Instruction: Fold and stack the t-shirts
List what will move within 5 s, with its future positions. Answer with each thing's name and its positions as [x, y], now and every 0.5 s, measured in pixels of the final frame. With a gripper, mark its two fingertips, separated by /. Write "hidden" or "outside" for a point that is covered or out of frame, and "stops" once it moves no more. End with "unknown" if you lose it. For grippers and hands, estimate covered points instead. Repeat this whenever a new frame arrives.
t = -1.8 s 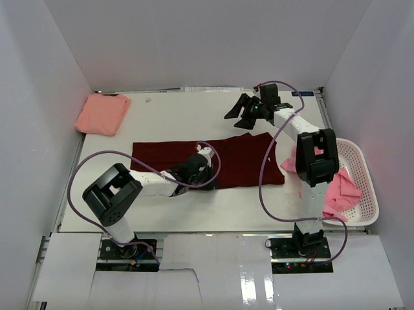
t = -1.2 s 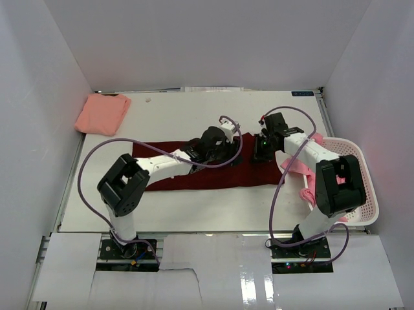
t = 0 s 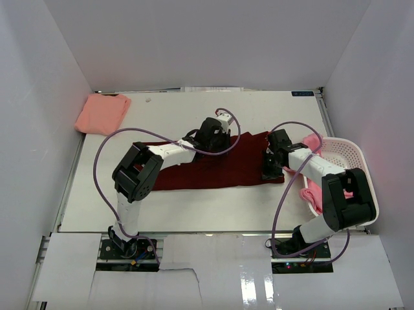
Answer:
dark red t-shirt: [208, 163] [208, 163] [207, 161] [202, 152] [198, 148] [198, 148] [198, 148] [198, 148] [196, 146] [192, 146] [190, 147]
robot's left gripper: [231, 147]/[232, 148] [219, 145]/[219, 145] [217, 143]/[217, 143] [208, 130]/[208, 130] [177, 105]/[188, 104] [142, 115]/[142, 115] [136, 120]/[136, 120] [135, 134]/[135, 134] [134, 141]/[134, 141] [135, 152]/[135, 152] [146, 166]/[146, 166]
robot's right gripper: [262, 179]/[262, 179] [262, 180]/[262, 180] [261, 178]/[261, 178] [257, 158]/[257, 158] [255, 150]/[255, 150] [255, 149]/[255, 149] [255, 149]/[255, 149] [255, 149]/[255, 149] [253, 145]/[253, 145] [247, 131]/[247, 131] [238, 120]/[238, 120]

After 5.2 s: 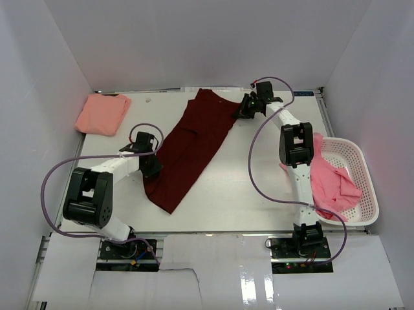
dark red t-shirt: [192, 149] [202, 160] [206, 161] [206, 161] [206, 161] [206, 161] [206, 161] [206, 159] [205, 156] [205, 153] [204, 151]
robot's left gripper: [159, 174]/[159, 174] [183, 201]/[183, 201] [183, 216]/[183, 216] [176, 185]/[176, 185] [183, 164]/[183, 164] [191, 161]/[191, 161] [192, 169]/[192, 169] [195, 160]/[195, 160] [192, 154]/[192, 154] [188, 159]/[188, 159] [184, 159]/[184, 159]
robot's right gripper: [233, 116]/[233, 116] [224, 112]/[224, 112] [221, 109]/[221, 109] [229, 105]/[229, 105] [233, 157]/[233, 157] [230, 171]/[230, 171] [226, 170]/[226, 170] [226, 167]/[226, 167] [222, 157]/[222, 157] [224, 156]/[224, 156] [229, 160]/[229, 160]

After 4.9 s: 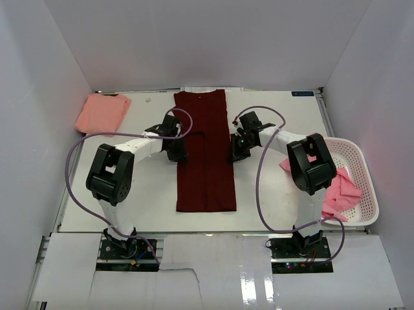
robot's left gripper: [187, 161]/[187, 161] [167, 164]/[181, 158] [168, 201]/[180, 193] [173, 205]/[184, 196] [176, 204]/[187, 195] [178, 208]/[187, 200] [181, 210]/[181, 210] [181, 213]/[181, 213] [177, 222]/[177, 222] [181, 211]/[181, 211] [184, 193]/[184, 193]
robot's right gripper: [228, 161]/[228, 161] [229, 162]/[238, 163] [238, 203]/[248, 206] [229, 205]/[238, 208] [230, 205]/[232, 206] [231, 206]/[231, 206] [231, 206]/[231, 206] [231, 210]/[231, 210] [233, 216]/[233, 216] [230, 213]/[230, 213] [222, 194]/[222, 194]

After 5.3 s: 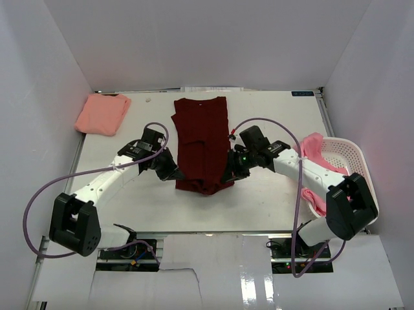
dark red t-shirt: [202, 146] [202, 142] [202, 138] [202, 137] stops
robot's left gripper: [184, 177]/[184, 177] [184, 157]/[184, 157] [185, 144]/[185, 144] [185, 136]/[185, 136] [183, 136]/[183, 136] [185, 132]/[185, 132] [186, 134]/[186, 134] [185, 132]/[186, 131] [172, 110]/[183, 102] [180, 149]/[188, 144] [196, 158]/[205, 155]
robot's right gripper: [222, 181]/[222, 181] [222, 160]/[222, 160] [222, 146]/[222, 146] [222, 135]/[222, 135] [221, 133]/[221, 133] [221, 127]/[221, 127] [220, 130]/[221, 131] [218, 126]/[223, 128] [216, 121]/[221, 123] [207, 137]/[211, 138] [199, 142]/[199, 142]

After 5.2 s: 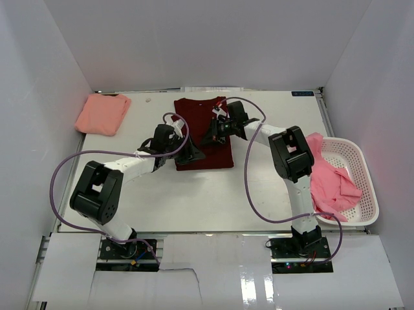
robot's left gripper: [197, 159]/[205, 156] [202, 164]/[202, 164] [203, 166]/[203, 166] [202, 168]/[202, 168] [202, 170]/[202, 170] [202, 179]/[202, 179] [169, 149]/[181, 143] [167, 166]/[179, 159] [168, 168]/[180, 160] [168, 171]/[180, 162] [170, 172]/[180, 163]
robot's right gripper: [199, 144]/[199, 144] [198, 149]/[198, 149] [198, 151]/[198, 151] [197, 140]/[197, 140] [202, 120]/[202, 120] [205, 94]/[210, 94] [220, 145]/[231, 149] [225, 164]/[237, 169] [220, 164]/[229, 171] [221, 161]/[227, 165] [225, 164]/[225, 164]

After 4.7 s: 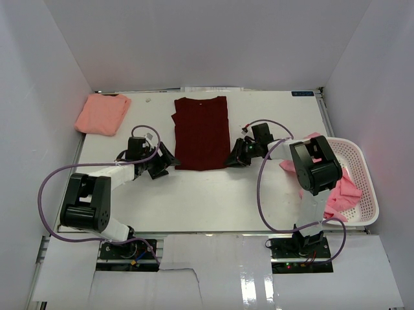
dark red t-shirt: [202, 134] [202, 134] [202, 134] [202, 134] [202, 134] [202, 134] [204, 135] [205, 145] [208, 162] [209, 168] [210, 164]
robot's left gripper: [168, 172]/[180, 163] [171, 172]/[181, 162] [178, 171]/[186, 161] [180, 170]/[187, 160] [177, 171]/[183, 162] [177, 170]/[180, 167] [177, 166]/[177, 166] [181, 182]/[181, 182] [184, 206]/[184, 206] [183, 207]/[183, 207] [186, 195]/[186, 195]
robot's right gripper: [224, 163]/[226, 164] [225, 164]/[225, 164] [225, 164]/[225, 164] [225, 164]/[225, 164] [225, 164]/[225, 164] [225, 164]/[225, 164] [225, 164]/[225, 164] [229, 178]/[229, 178] [237, 202]/[237, 202] [237, 206]/[237, 206] [234, 193]/[234, 193]

